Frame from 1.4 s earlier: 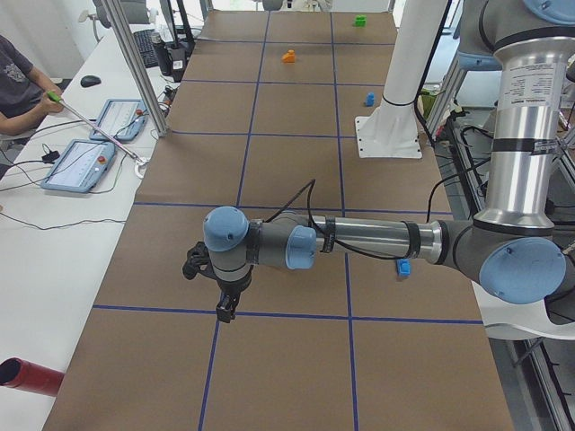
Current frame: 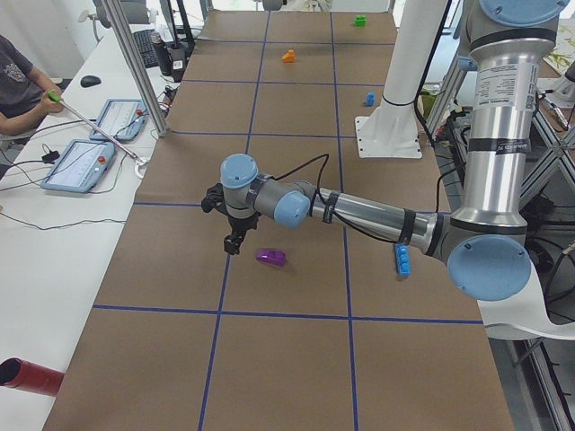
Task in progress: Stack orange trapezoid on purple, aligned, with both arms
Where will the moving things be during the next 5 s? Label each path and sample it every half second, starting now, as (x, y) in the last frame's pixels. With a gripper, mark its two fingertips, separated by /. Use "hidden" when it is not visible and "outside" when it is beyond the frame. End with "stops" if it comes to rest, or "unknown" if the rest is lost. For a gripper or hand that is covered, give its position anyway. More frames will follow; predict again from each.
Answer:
purple trapezoid block: (271, 258) (271, 258) (271, 258) (271, 258) (274, 253) (273, 226) (270, 176) (267, 125) (267, 120) (267, 126) (268, 132)
robot's left gripper: (236, 252)/(252, 230) (263, 250)/(273, 227) (267, 258)/(276, 237) (267, 264)/(277, 244) (271, 265)/(278, 251) (276, 240)/(280, 232) (266, 178)/(268, 170) (269, 129)/(270, 123) (269, 126)/(270, 121) (270, 134)/(272, 128) (267, 132)/(270, 118)

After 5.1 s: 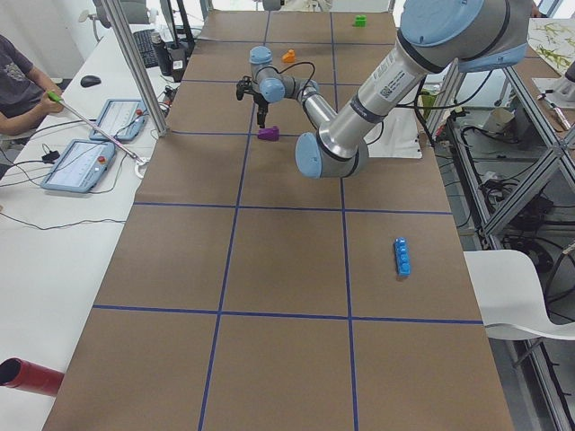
orange trapezoid block: (288, 57) hidden hidden hidden hidden (284, 56) (276, 54) (268, 57) (265, 86) (262, 114) (262, 119)
robot's left gripper: (264, 129)/(267, 115) (249, 117)/(251, 101) (243, 119)/(249, 103) (240, 127)/(247, 111) (237, 134)/(244, 118) (236, 134)/(244, 118) (228, 144)/(238, 129) (213, 182)/(229, 167) (211, 225)/(230, 207) (211, 244)/(231, 225) (214, 245)/(233, 225)
robot's right gripper: (283, 6)/(283, 1) (283, 25)/(284, 19) (289, 51)/(289, 43) (290, 59)/(290, 51) (291, 62)/(291, 55) (292, 61)/(292, 57) (287, 57)/(287, 54) (269, 61)/(271, 58) (262, 90)/(264, 87) (263, 117)/(266, 112) (265, 124)/(267, 119)

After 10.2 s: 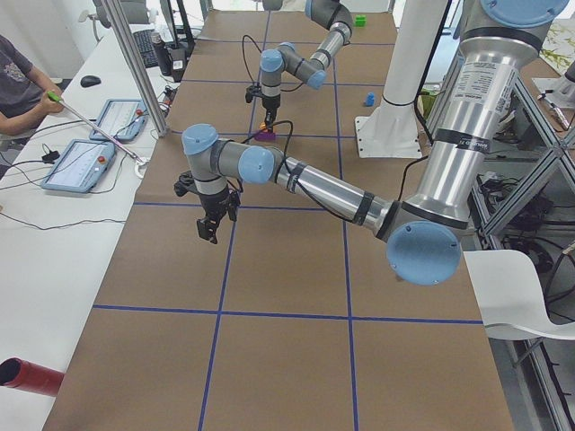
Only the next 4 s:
robot's left gripper: (215, 242)/(233, 222) (214, 241)/(232, 221) (213, 239)/(231, 219) (202, 248)/(222, 227) (217, 281)/(234, 254) (232, 311)/(246, 281) stops
robot's right gripper: (269, 132)/(271, 127) (267, 132)/(271, 121) (253, 106)/(259, 96) (250, 54)/(253, 45) (270, 17)/(268, 9) (282, 10)/(280, 3) (284, 6)/(284, 0) (287, 5)/outside (288, 6)/outside

